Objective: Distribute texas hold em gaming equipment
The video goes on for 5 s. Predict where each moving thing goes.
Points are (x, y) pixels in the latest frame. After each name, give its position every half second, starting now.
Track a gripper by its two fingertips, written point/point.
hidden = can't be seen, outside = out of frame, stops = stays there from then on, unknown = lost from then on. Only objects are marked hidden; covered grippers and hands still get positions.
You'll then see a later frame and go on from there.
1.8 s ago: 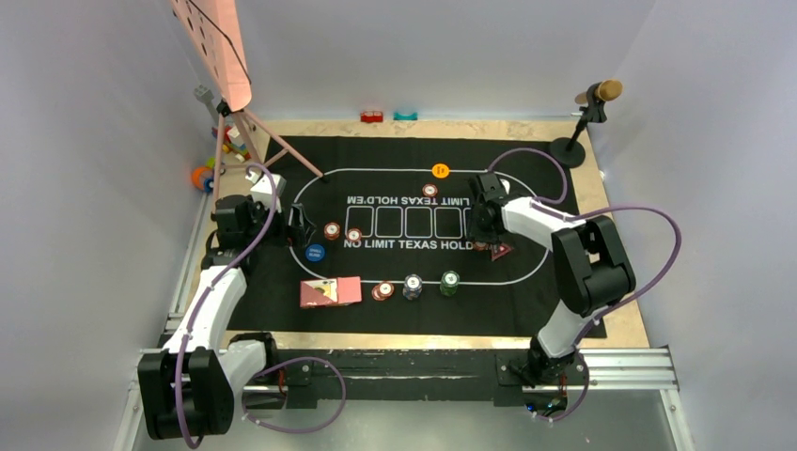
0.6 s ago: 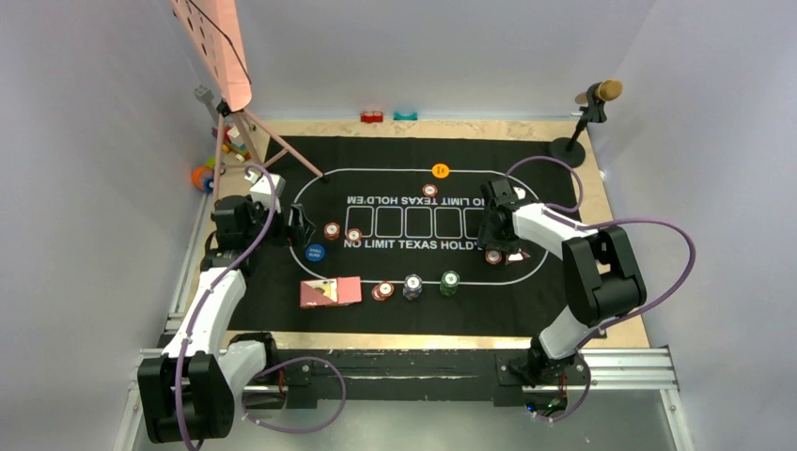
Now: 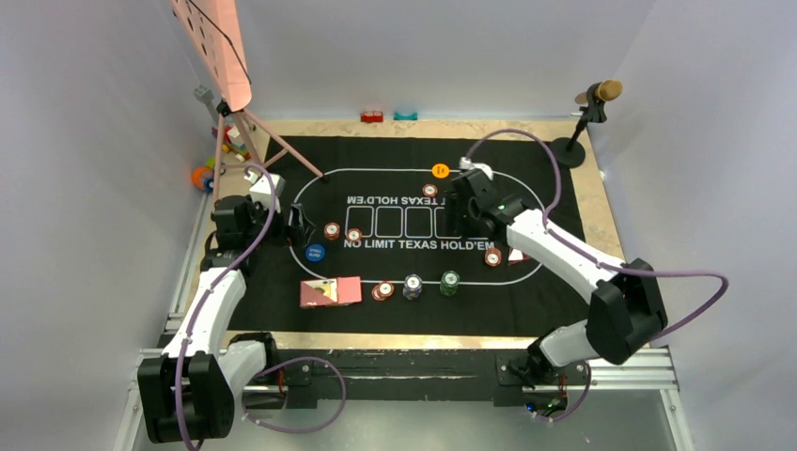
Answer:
blue poker chip stack: (412, 284) (412, 284) (412, 284) (412, 284) (412, 283) (410, 279) hidden hidden hidden (340, 254) (340, 254)
right gripper: (450, 232)/(474, 234) (397, 282)/(421, 275) (399, 286)/(421, 278) (402, 289)/(421, 281) (404, 290)/(420, 283) (384, 279)/(400, 272) (350, 267)/(364, 260) (336, 262)/(350, 253) (333, 260)/(352, 250) (347, 264)/(370, 253) (382, 280)/(406, 270)

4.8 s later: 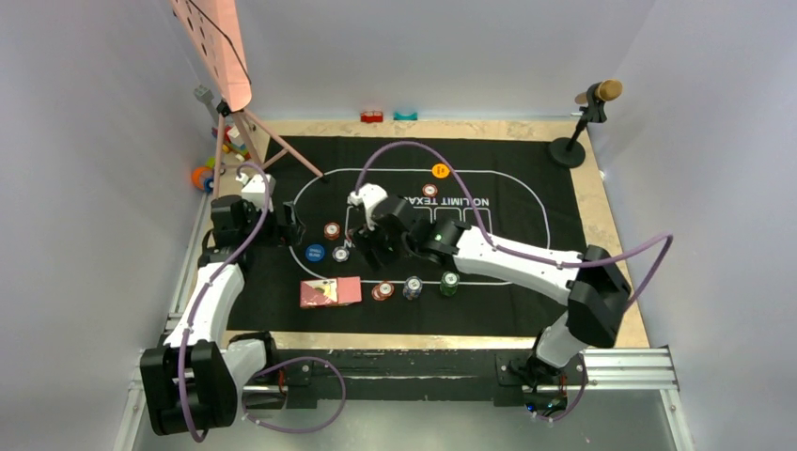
blue poker chip stack: (412, 288) (412, 288) (412, 288) hidden hidden hidden hidden hidden (453, 189) stops
left gripper: (288, 247)/(299, 245) (289, 249)/(300, 247) (272, 242)/(283, 241) (286, 248)/(297, 245) (284, 245)/(295, 243) (281, 243)/(292, 240) (276, 241)/(288, 239) (265, 242)/(276, 241) (290, 244)/(301, 242) (290, 248)/(301, 246) (287, 241)/(298, 239)
right gripper: (371, 270)/(395, 260) (398, 295)/(423, 285) (402, 299)/(424, 289) (401, 300)/(422, 292) (404, 299)/(419, 291) (405, 288)/(421, 281) (418, 249)/(435, 245) (445, 196)/(462, 196) (444, 192)/(462, 191) (440, 186)/(464, 186) (423, 196)/(448, 195)

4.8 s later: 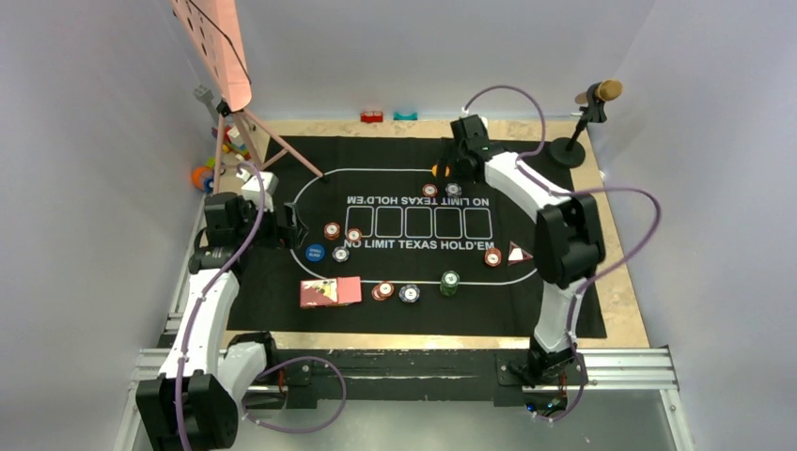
blue poker chip stack: (410, 293) (410, 293) (410, 293) (410, 293) hidden hidden (411, 285) hidden hidden (498, 228) (498, 228)
left gripper: (288, 249)/(299, 247) (285, 232)/(296, 229) (288, 250)/(299, 248) (288, 252)/(299, 249) (288, 252)/(299, 249) (282, 241)/(293, 238) (277, 232)/(288, 230) (277, 234)/(288, 233) (289, 240)/(300, 238) stops
right gripper: (438, 178)/(464, 181) (404, 216)/(429, 213) (385, 272)/(410, 263) (395, 292)/(419, 284) (401, 301)/(420, 293) (402, 295)/(420, 287) (416, 277)/(433, 271) (467, 228)/(484, 229) (487, 229)/(504, 231) (488, 228)/(508, 229) (483, 219)/(507, 224)

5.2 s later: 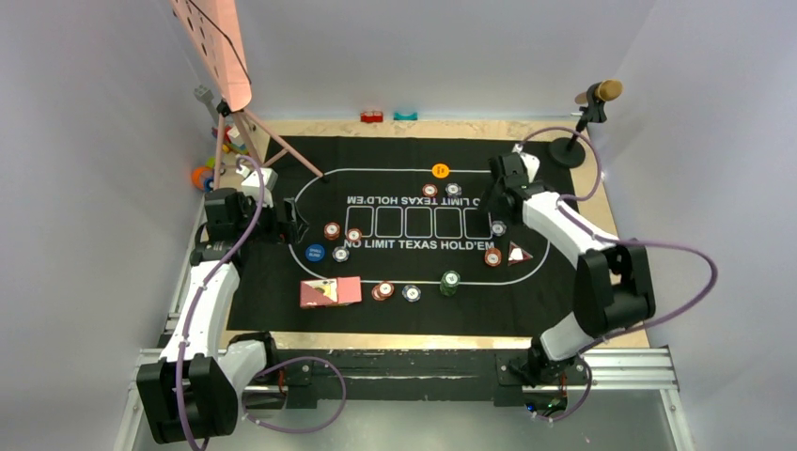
green poker chip stack: (450, 280) (450, 280) (450, 280) (450, 280) hidden hidden hidden (361, 257) stops
right gripper: (481, 214)/(507, 221) (429, 267)/(455, 266) (432, 283)/(458, 279) (436, 282)/(454, 277) (431, 272)/(448, 268) (396, 246)/(412, 241) (367, 256)/(384, 250) (356, 261)/(372, 254) (349, 258)/(372, 248) (397, 254)/(421, 248) (423, 275)/(449, 272)

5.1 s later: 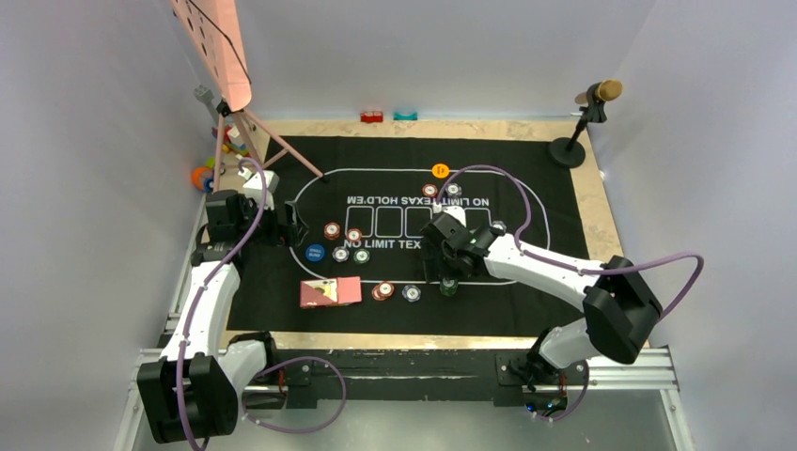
green poker chip stack: (448, 284) (448, 284) (448, 284) hidden hidden hidden (474, 182) stops
right gripper: (428, 280)/(455, 278) (433, 285)/(460, 282) (440, 289)/(458, 285) (447, 254)/(464, 252) (455, 211)/(474, 212) (459, 194)/(480, 196) (462, 176)/(486, 179) (450, 196)/(476, 199) (430, 272)/(456, 271) (430, 285)/(456, 282) (435, 291)/(459, 287)

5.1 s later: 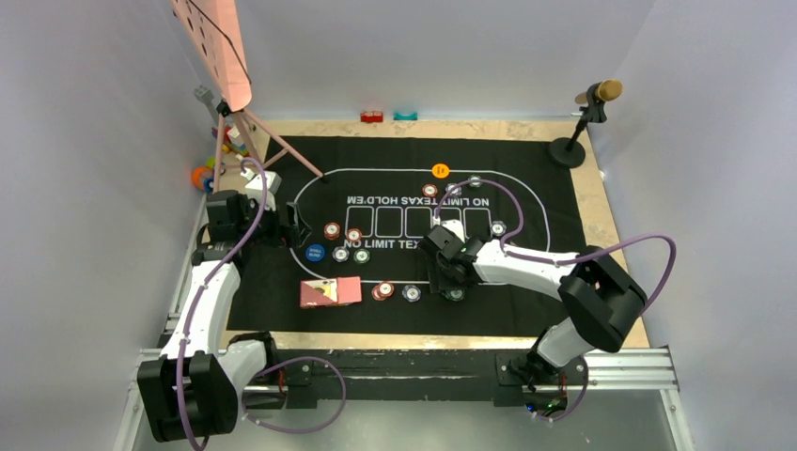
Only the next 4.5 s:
green poker chip stack: (452, 290) (453, 285) (456, 274) (481, 272) (498, 278) (499, 282) stops
green poker chip: (456, 294) (455, 302) (457, 320) (457, 320) (457, 320) (457, 320) (457, 320) (457, 321) (458, 325) (458, 328)
right gripper: (436, 292)/(460, 288) (441, 287)/(461, 284) (447, 277)/(464, 274) (472, 270)/(489, 272) (481, 263)/(505, 272) (444, 290)/(471, 290) (436, 300)/(460, 296) (441, 302)/(461, 298) (467, 282)/(484, 283) (486, 265)/(507, 272)

